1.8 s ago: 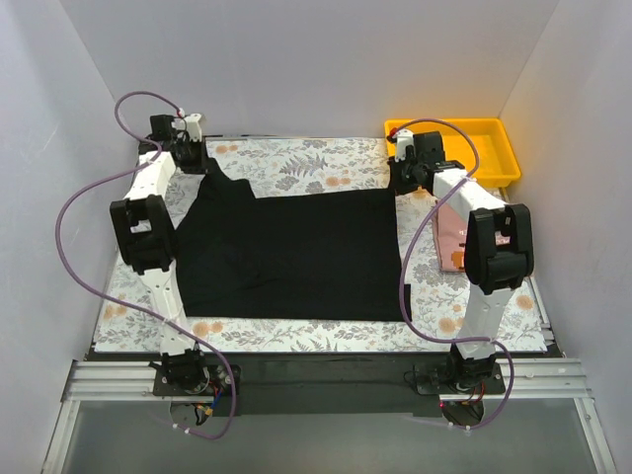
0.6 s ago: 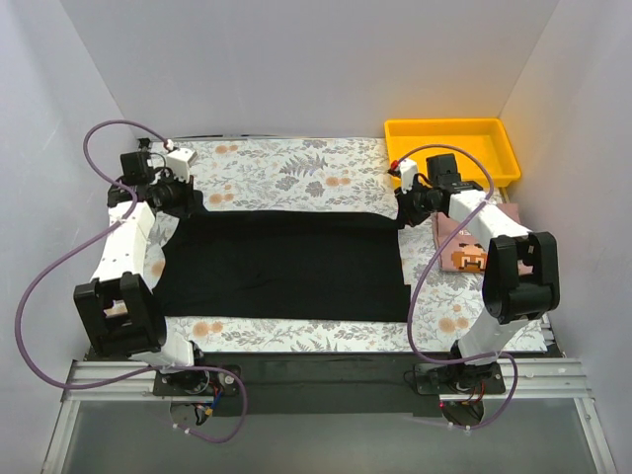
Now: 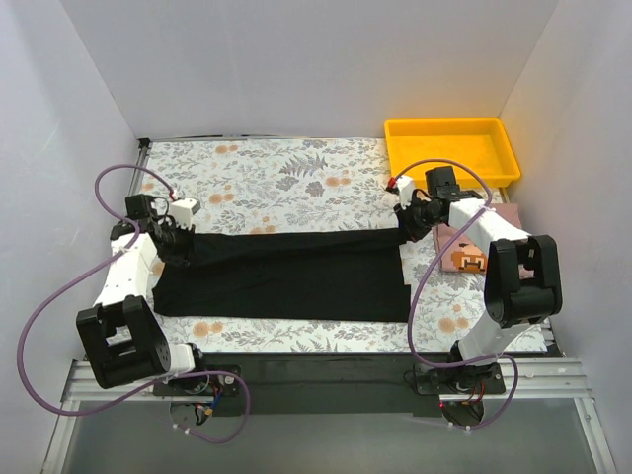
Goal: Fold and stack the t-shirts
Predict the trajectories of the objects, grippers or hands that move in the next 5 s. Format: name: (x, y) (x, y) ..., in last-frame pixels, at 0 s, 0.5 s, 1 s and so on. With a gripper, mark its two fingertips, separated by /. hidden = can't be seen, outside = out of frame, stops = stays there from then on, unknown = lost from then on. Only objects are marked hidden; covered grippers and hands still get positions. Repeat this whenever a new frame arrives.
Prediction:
robot's left gripper: (195, 262)/(195, 262) (188, 252)/(188, 252) (192, 264)/(192, 264) (193, 281)/(199, 284) (194, 265)/(204, 268) (192, 270)/(203, 272) (203, 294)/(203, 294) (187, 271)/(195, 271) (181, 275)/(192, 272) (181, 277)/(192, 274) (184, 280)/(191, 277)
robot's right gripper: (399, 236)/(399, 236) (399, 244)/(399, 244) (400, 250)/(400, 250) (398, 270)/(408, 260) (391, 251)/(397, 243) (381, 263)/(387, 256) (309, 243)/(314, 235) (249, 250)/(256, 240) (232, 253)/(241, 243) (227, 259)/(235, 250) (230, 256)/(231, 255)

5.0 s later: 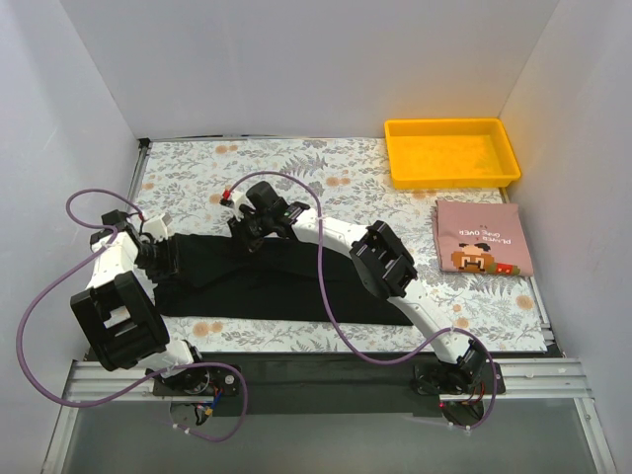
black t-shirt: (283, 279) (283, 279) (283, 279) (283, 279) (283, 279) (283, 279) (283, 279) (283, 279) (285, 279) (283, 273) (268, 263)
robot's left gripper: (183, 280)/(192, 278) (179, 279)/(188, 276) (178, 282)/(190, 279) (192, 280)/(196, 279) (191, 270)/(191, 270) (191, 274)/(191, 274) (183, 271)/(189, 270) (186, 269)/(193, 270) (201, 281)/(203, 281) (222, 195)/(224, 196) (232, 200)/(236, 200)
robot's right gripper: (229, 256)/(231, 254) (234, 262)/(234, 262) (238, 267)/(238, 267) (242, 273)/(242, 273) (242, 276)/(242, 276) (243, 279)/(244, 279) (250, 269)/(259, 265) (296, 261)/(301, 252) (362, 270)/(366, 263) (338, 323)/(339, 316) (327, 300)/(328, 294)

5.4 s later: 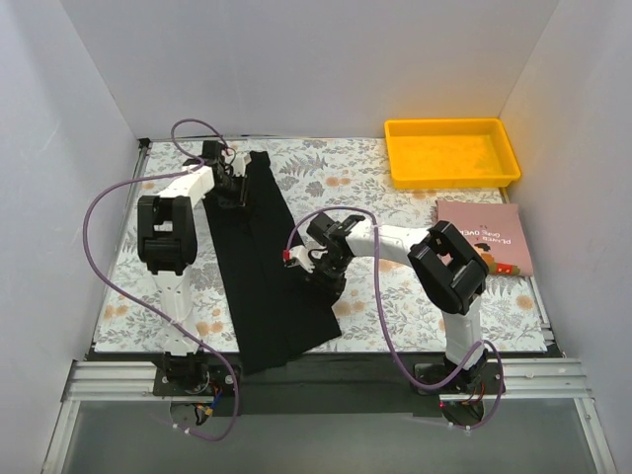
black t-shirt: (271, 265) (287, 253) (289, 248) (290, 245) (295, 240) (300, 229) stops
robot's left gripper: (248, 213)/(253, 214) (294, 200)/(298, 201) (285, 188)/(294, 189) (263, 224)/(272, 224) (263, 234)/(271, 233) (268, 225)/(275, 224) (264, 212)/(281, 210) (249, 194)/(262, 217) (255, 303)/(253, 326) (261, 305)/(257, 325) (266, 314)/(266, 314)
robot's right gripper: (324, 311)/(325, 308) (323, 325)/(324, 320) (325, 223)/(329, 217) (325, 218)/(328, 215) (333, 205)/(336, 203) (337, 193)/(339, 191) (336, 192)/(349, 178) (330, 201)/(341, 170) (348, 325)/(341, 302) (341, 324)/(336, 306) (332, 313)/(332, 313)

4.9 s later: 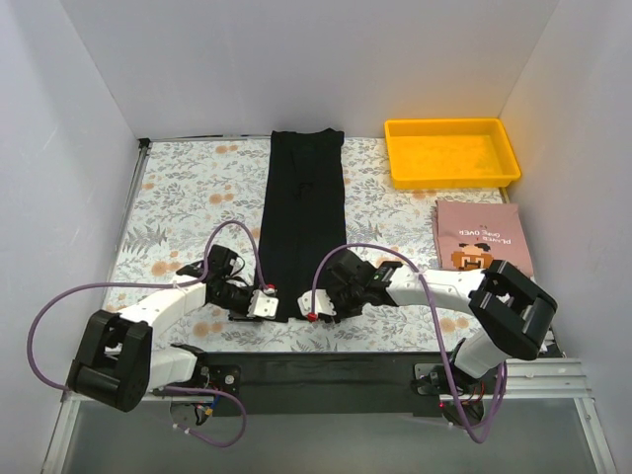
black t-shirt: (302, 226) (305, 230) (308, 222) (308, 207) (308, 198) stops
robot's left gripper: (265, 313)/(264, 319) (267, 321)/(267, 321) (274, 288)/(274, 288) (280, 225)/(280, 225) (283, 201)/(283, 201) (283, 201)/(283, 201) (274, 186)/(277, 198) (281, 210)/(286, 218) (295, 242)/(300, 237) (283, 251)/(288, 237) (262, 237)/(269, 235)
robot's right gripper: (335, 317)/(333, 310) (335, 323)/(335, 323) (337, 294)/(337, 294) (333, 226)/(333, 226) (332, 201)/(332, 201) (333, 202)/(333, 202) (334, 193)/(334, 179) (321, 217)/(322, 211) (308, 250)/(316, 246) (322, 249)/(332, 253) (334, 247)/(345, 241)

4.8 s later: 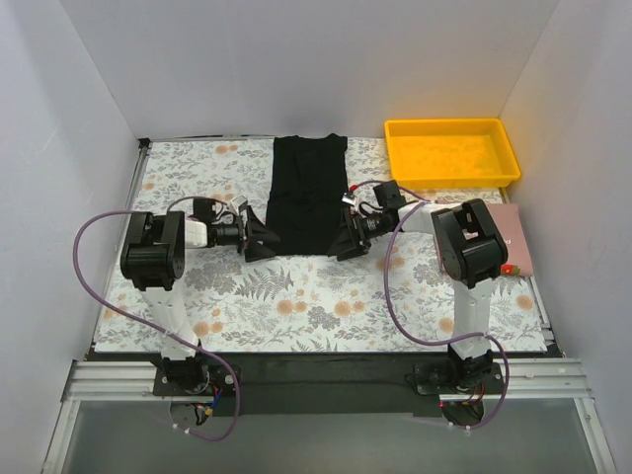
black t-shirt: (308, 197) (308, 197) (308, 197) (308, 201) (307, 209) (306, 230) (306, 251) (304, 263) (302, 280) (299, 294) (297, 303)
robot's left gripper: (275, 254)/(279, 240) (270, 225)/(276, 233) (278, 248)/(280, 258) (278, 249)/(278, 249) (278, 227)/(278, 227) (270, 263)/(270, 263) (272, 225)/(272, 225) (274, 237)/(274, 237) (268, 269)/(269, 276) (292, 249)/(293, 267) (303, 261)/(303, 274)
robot's right gripper: (327, 253)/(337, 258) (337, 237)/(345, 222) (342, 260)/(345, 244) (344, 247)/(344, 247) (347, 222)/(347, 222) (353, 265)/(353, 265) (341, 218)/(341, 218) (337, 230)/(337, 230) (340, 287)/(342, 271) (319, 247)/(321, 245) (305, 253)/(306, 253)

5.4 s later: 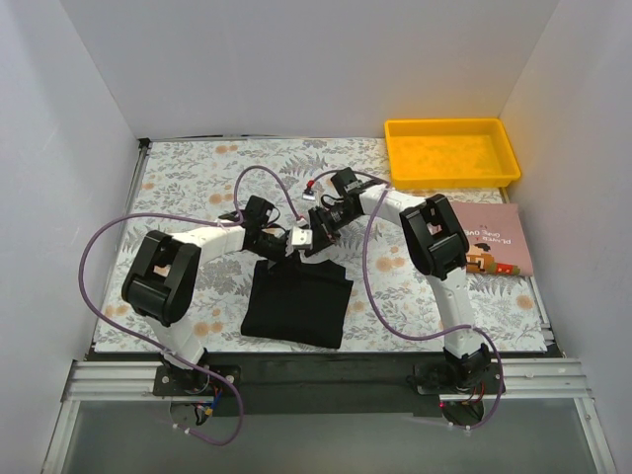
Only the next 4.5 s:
black t-shirt: (297, 303) (296, 304) (295, 304) (295, 297) (294, 295) (293, 293) stops
robot's left gripper: (303, 270)/(302, 276) (298, 279)/(298, 279) (296, 269)/(296, 269) (296, 250)/(296, 250) (294, 251)/(294, 251) (295, 251)/(295, 251) (298, 244)/(298, 244) (295, 236)/(297, 244) (272, 218)/(280, 232) (264, 233)/(274, 242)
robot's right gripper: (304, 255)/(305, 255) (294, 269)/(294, 269) (295, 280)/(296, 280) (296, 280)/(296, 280) (297, 278)/(298, 278) (299, 271)/(300, 271) (299, 279)/(299, 279) (300, 276)/(301, 275) (311, 237)/(318, 223) (343, 258)/(352, 248)

